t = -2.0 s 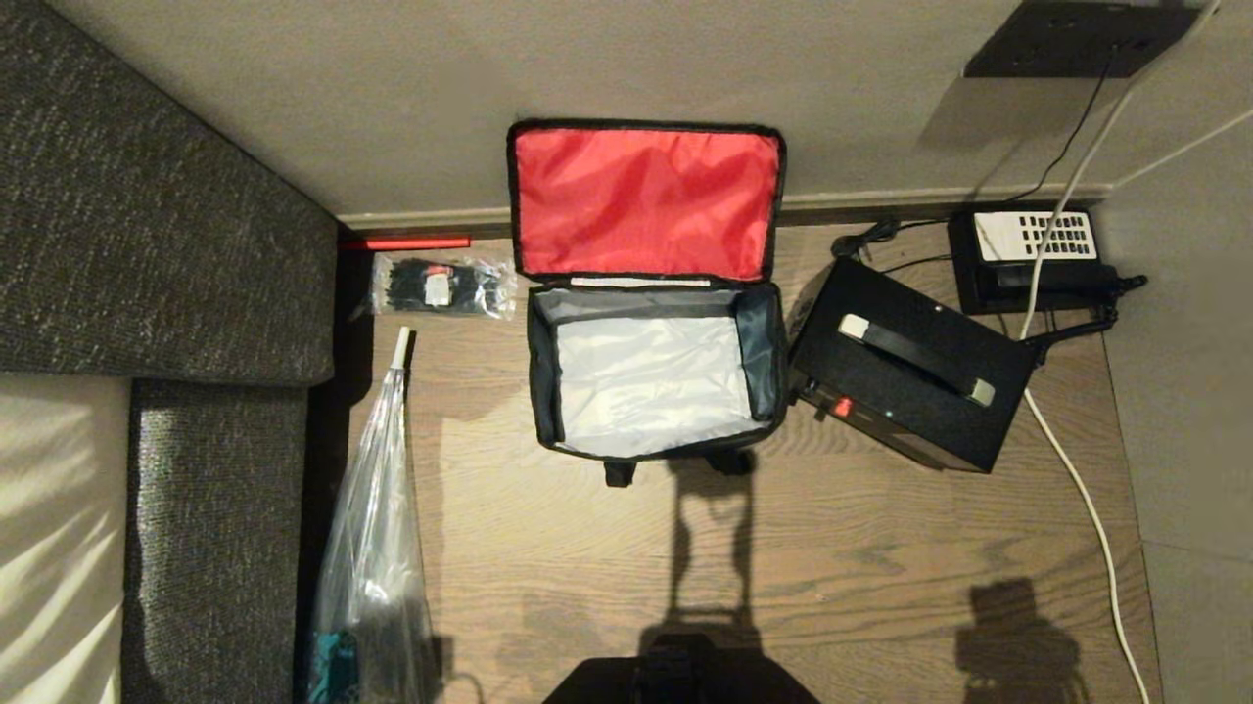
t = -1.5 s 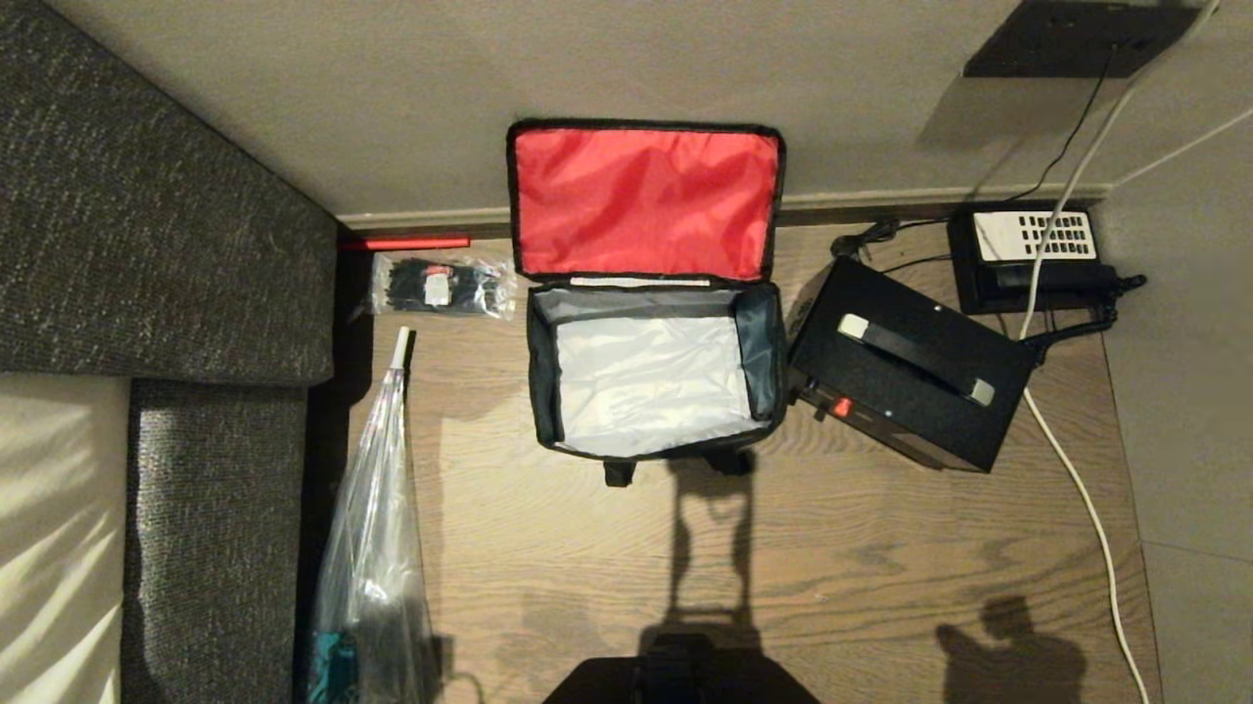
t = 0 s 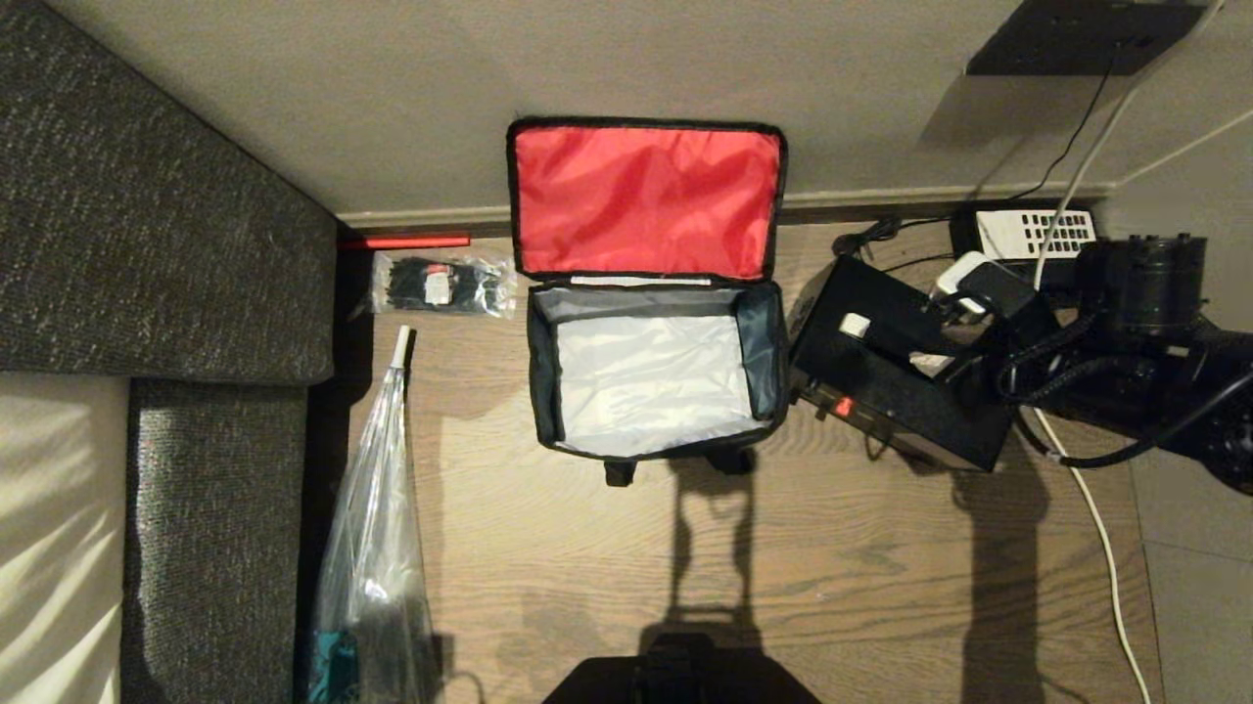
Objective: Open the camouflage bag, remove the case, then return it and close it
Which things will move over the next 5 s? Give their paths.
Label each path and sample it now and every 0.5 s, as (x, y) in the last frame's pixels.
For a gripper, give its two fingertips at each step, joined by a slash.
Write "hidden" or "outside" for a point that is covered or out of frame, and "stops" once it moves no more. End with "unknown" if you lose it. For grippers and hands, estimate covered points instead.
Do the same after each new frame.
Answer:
robot's right gripper: (924, 344)/(951, 321) (930, 378)/(991, 328) (959, 409)/(1034, 345) (910, 404)/(993, 345) (907, 381)/(984, 320) (907, 356)/(976, 294) (907, 359)/(970, 296) (902, 352)/(962, 289) (908, 344)/(964, 281) (904, 358)/(957, 296) (907, 360)/(946, 314)

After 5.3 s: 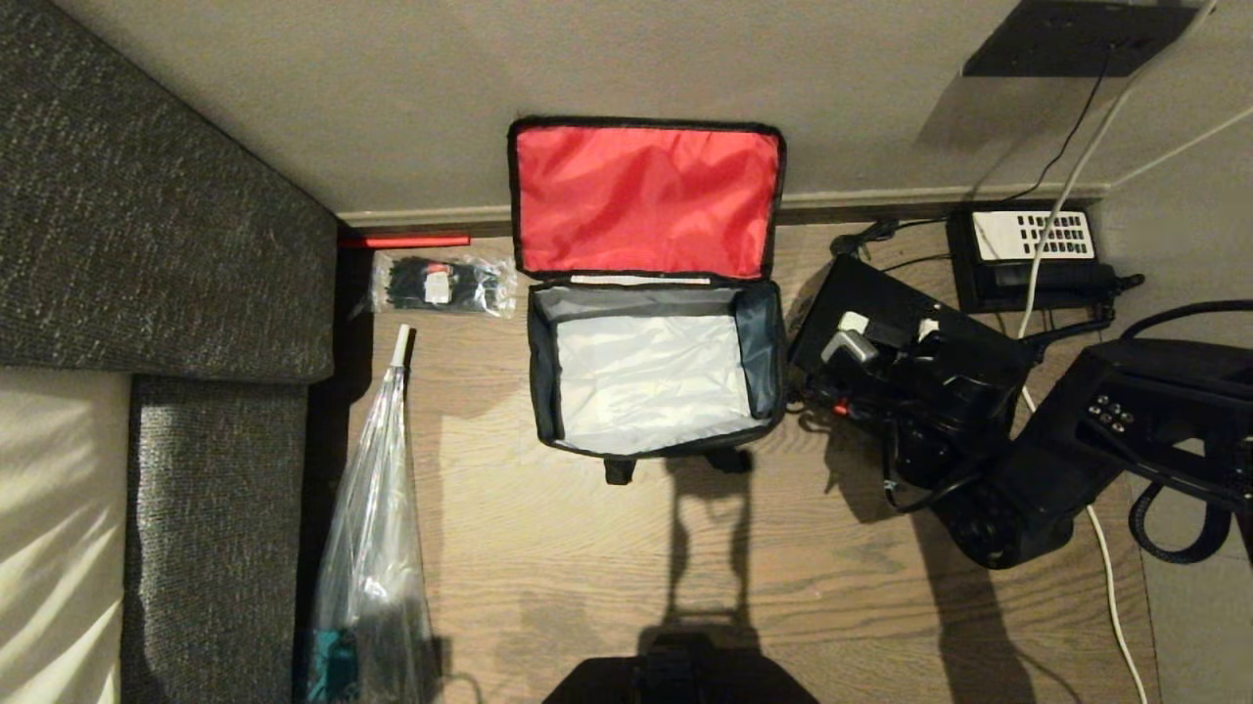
black metal case with handle: (910, 364) (910, 364) (914, 360) (925, 341) (940, 319) (945, 300) (937, 285) (928, 269) (892, 265) (831, 271) (770, 276)
robot's right gripper: (915, 357)/(927, 341) (916, 357)/(920, 352) (925, 343)/(930, 338) (965, 299)/(970, 293) (1005, 263)/(1012, 257) (1029, 229)/(1036, 221) (1048, 203)/(1056, 194) (1041, 172)/(1051, 161) (1003, 162)/(1013, 150) (938, 145)/(948, 133) (820, 189)/(828, 177)

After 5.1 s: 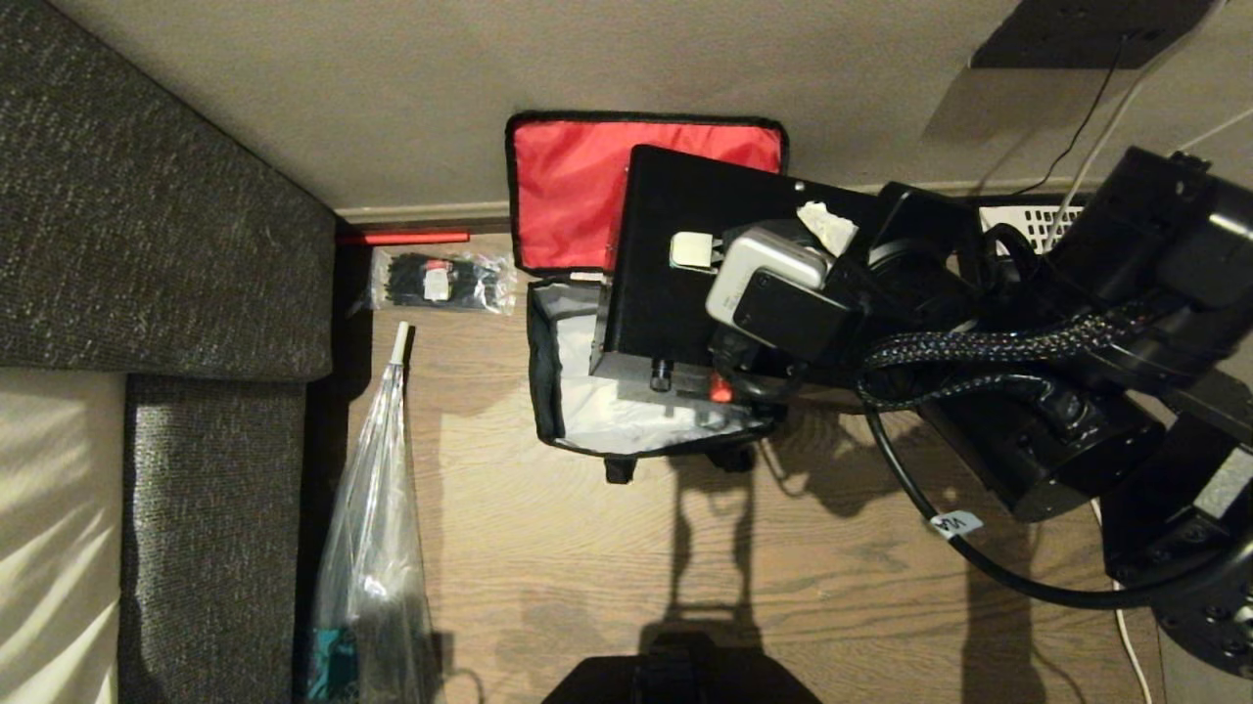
black metal case with handle: (754, 278) (717, 272) (685, 289) (665, 309) (656, 325) (656, 332) (661, 336) (659, 339) (653, 335) (648, 327) (653, 337)
robot's right gripper: (805, 187)/(812, 174) (749, 182)/(755, 170) (696, 199)/(701, 187) (666, 233)/(671, 222) (652, 256)/(656, 246) (654, 269)/(657, 259) (663, 266)/(667, 257) (654, 277)/(657, 268) (644, 267)/(648, 258) (641, 260)/(645, 250) (646, 274)/(650, 265)

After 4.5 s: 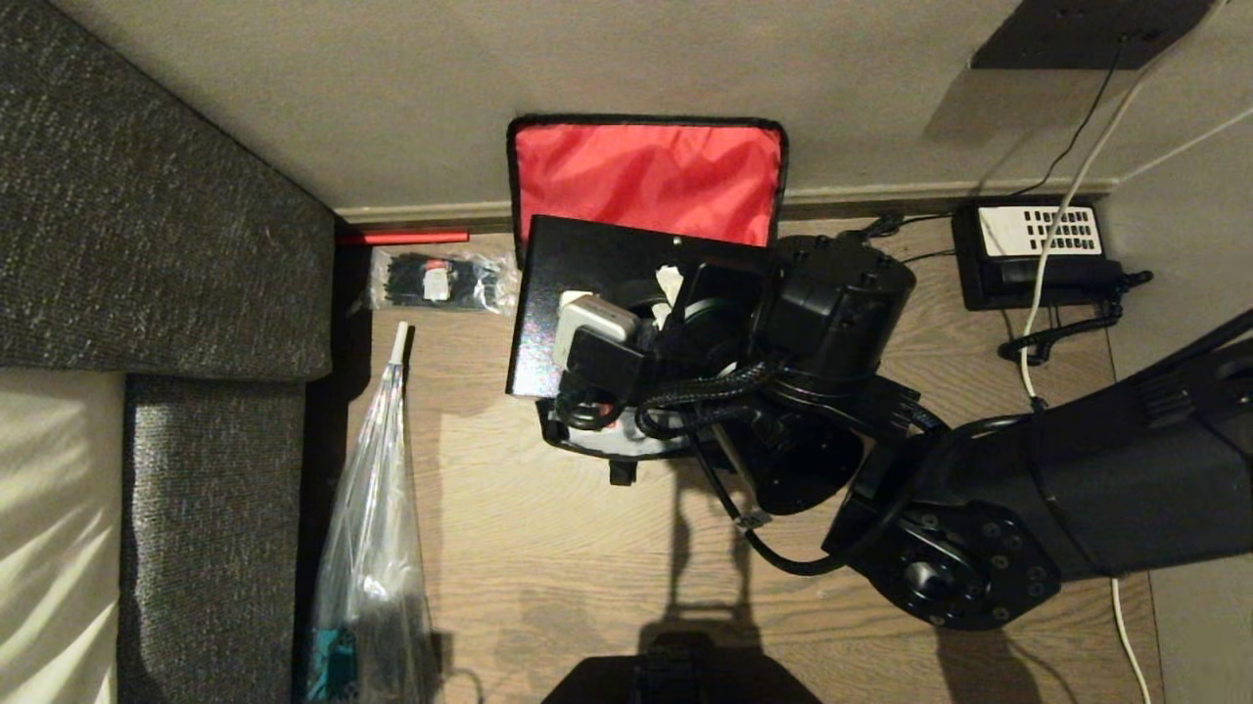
black metal case with handle: (648, 327) (653, 336) (666, 334) (679, 331) (687, 334) (695, 337) (701, 337) (706, 335) (710, 333) (705, 341) (709, 347)
bag with red-lined lid: (654, 291) (656, 293) (660, 291) (665, 290) (669, 294) (673, 297) stops
robot's right gripper: (641, 260)/(645, 249) (645, 274)/(649, 265) (662, 271)/(666, 262) (681, 265)/(684, 255) (697, 260)/(700, 250) (699, 269)/(702, 259) (703, 270)/(707, 260) (708, 269)/(712, 258) (715, 264)/(719, 254) (704, 277)/(708, 267) (704, 283)/(708, 272)

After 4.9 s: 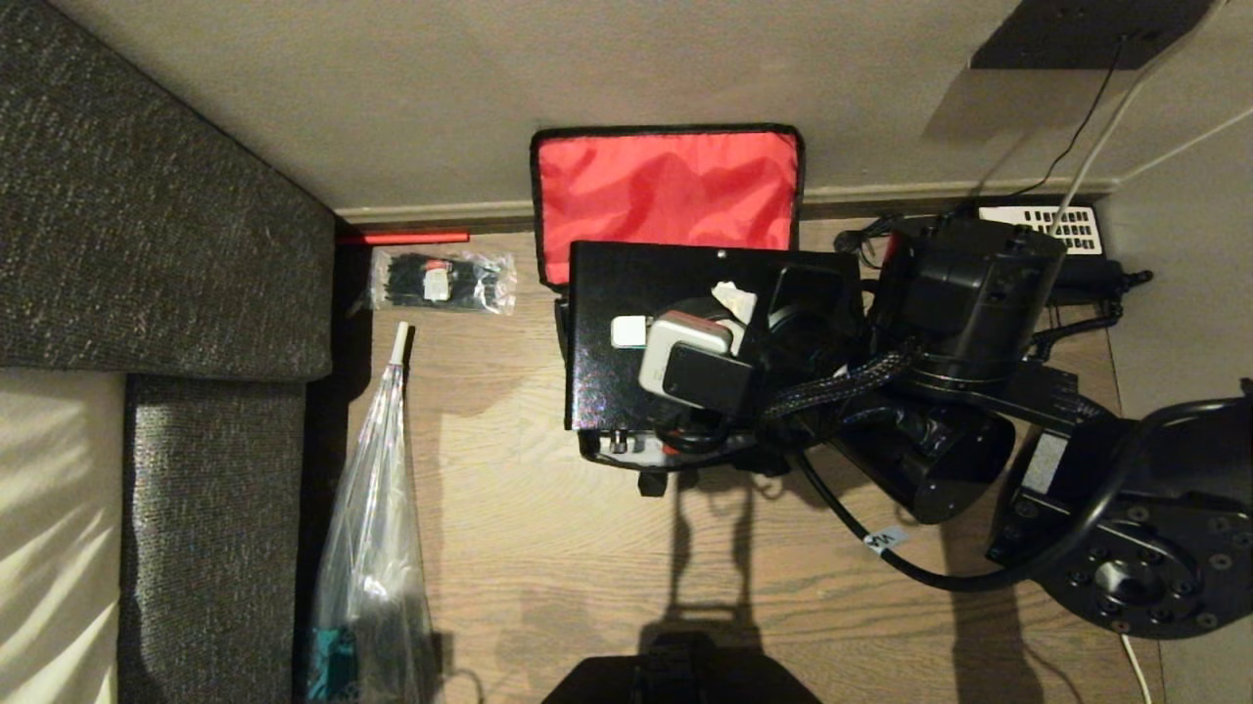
black metal case with handle: (707, 344) (714, 353) (721, 359) (729, 357) (735, 356) (736, 365) (736, 370) (733, 367) (728, 370) (720, 370) (718, 374)
robot's right gripper: (704, 280)/(707, 269) (710, 288)/(713, 277) (718, 294)/(721, 284) (728, 292)/(731, 282) (731, 288)/(735, 277) (731, 302)/(734, 291) (731, 308)/(735, 298) (728, 308)/(730, 298) (724, 313)/(726, 303) stops

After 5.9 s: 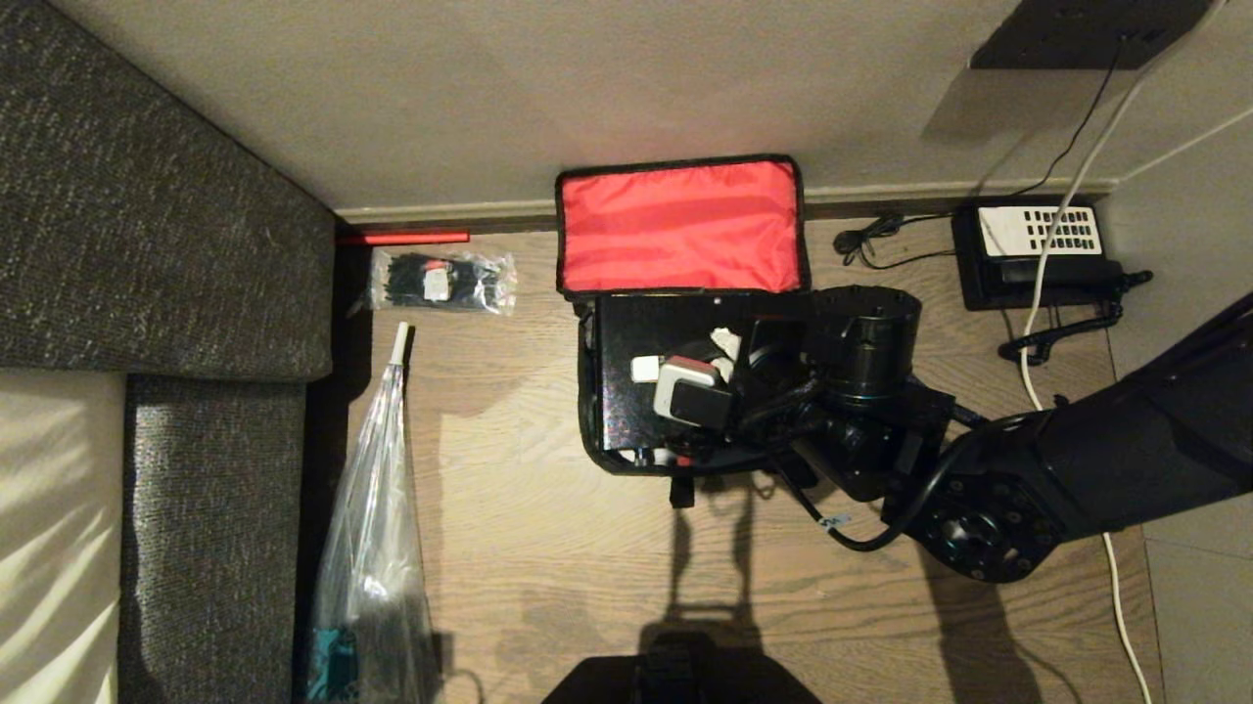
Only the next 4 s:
black metal case with handle: (715, 379) (700, 389) (692, 394) stops
bag with red-lined lid: (693, 319) (688, 332) (692, 358) stops
robot's right gripper: (702, 327)/(704, 319) (685, 341)/(686, 333) (676, 367)/(682, 329) (697, 377)/(710, 311) (890, 362)/(891, 359) outside outside outside outside

